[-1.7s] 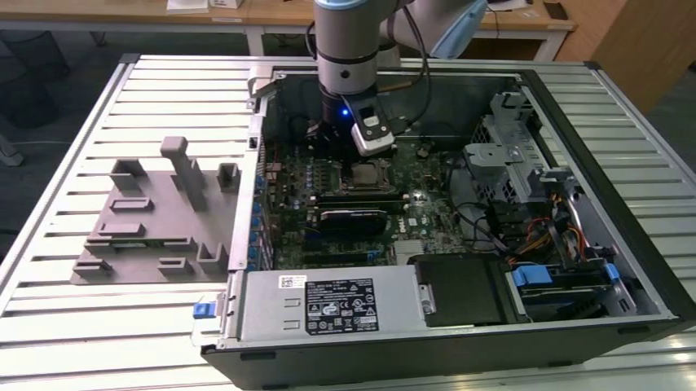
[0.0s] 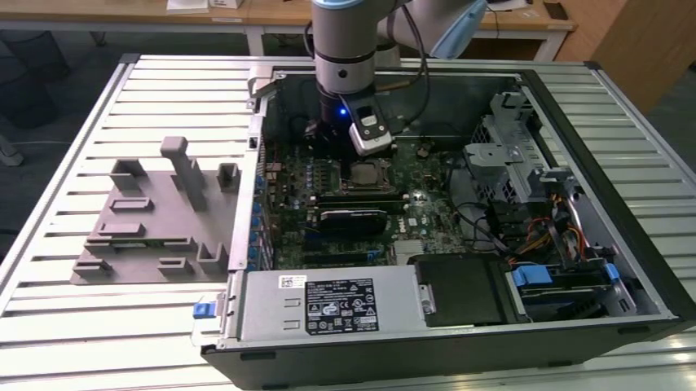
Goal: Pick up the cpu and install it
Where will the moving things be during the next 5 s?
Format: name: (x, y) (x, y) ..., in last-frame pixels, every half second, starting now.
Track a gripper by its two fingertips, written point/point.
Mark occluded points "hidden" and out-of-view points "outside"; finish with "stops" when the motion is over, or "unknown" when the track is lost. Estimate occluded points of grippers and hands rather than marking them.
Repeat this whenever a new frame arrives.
gripper: (345, 178)/(345, 178) (345, 176)/(345, 176) (346, 173)/(345, 173) (347, 169)/(346, 169) (347, 169)/(346, 169) (351, 169)/(351, 169) (363, 169)/(363, 168) (372, 168)/(371, 168) stops

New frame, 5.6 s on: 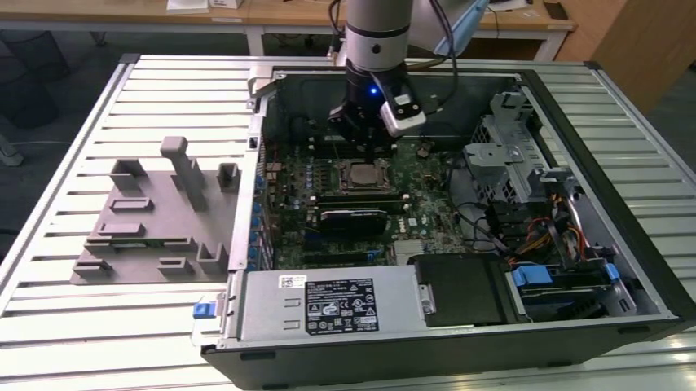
gripper: (368, 165)/(368, 165) (366, 165)/(366, 165) (364, 165)/(364, 165) (360, 165)/(360, 165) (357, 165)/(357, 165) (357, 164)/(357, 164) (357, 162)/(357, 162) (357, 162)/(357, 161) (355, 162)/(355, 162) (350, 162)/(349, 162) (343, 162)/(342, 162)

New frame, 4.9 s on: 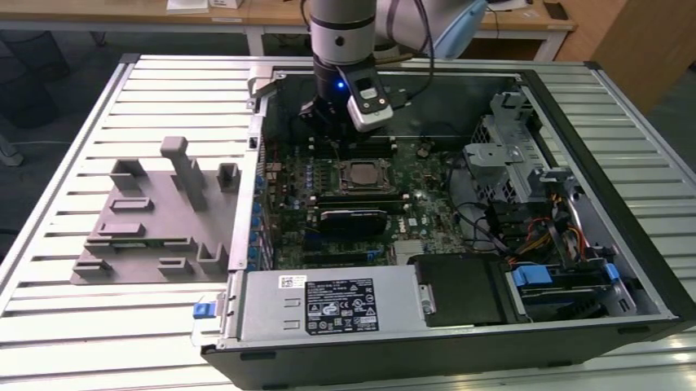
gripper: (344, 162)/(344, 162) (336, 162)/(336, 162) (331, 161)/(330, 161) (327, 158)/(326, 158) (325, 153)/(324, 153) (322, 150)/(321, 150) (321, 146)/(321, 146) (321, 142)/(321, 142) (321, 140)/(321, 140) (322, 140)/(322, 140) (329, 140)/(329, 140)

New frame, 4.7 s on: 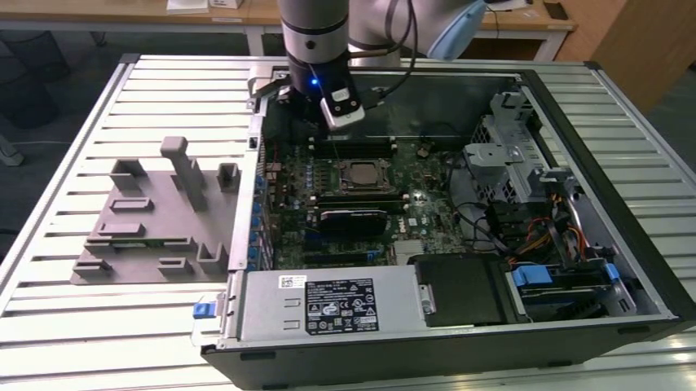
metal CPU socket lever: (333, 147) (344, 148) (358, 152) stops
gripper: (325, 140)/(324, 140) (333, 140)/(332, 140) (341, 140)/(340, 140) (348, 140)/(348, 140) (348, 140)/(348, 140) (350, 142)/(350, 142) (352, 144)/(352, 144) (354, 147)/(353, 147) (356, 150)/(356, 150) (360, 152)/(360, 152) (365, 153)/(364, 153)

